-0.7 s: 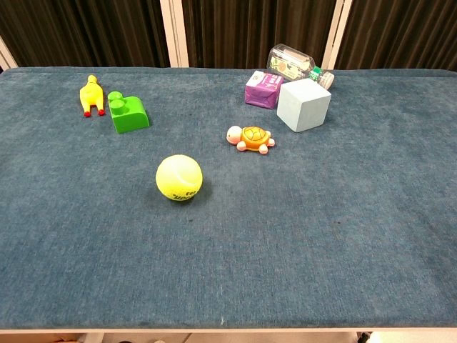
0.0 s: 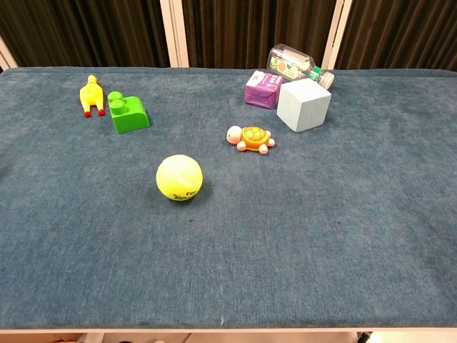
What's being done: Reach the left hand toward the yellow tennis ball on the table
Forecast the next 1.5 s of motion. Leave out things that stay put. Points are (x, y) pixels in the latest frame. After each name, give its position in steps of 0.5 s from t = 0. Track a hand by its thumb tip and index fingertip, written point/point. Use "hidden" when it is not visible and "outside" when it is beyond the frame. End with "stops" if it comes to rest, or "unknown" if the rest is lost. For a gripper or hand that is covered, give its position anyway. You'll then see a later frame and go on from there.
left robot hand: outside (0, 188)/(21, 101) (94, 218)/(124, 128) (149, 221)/(180, 142)

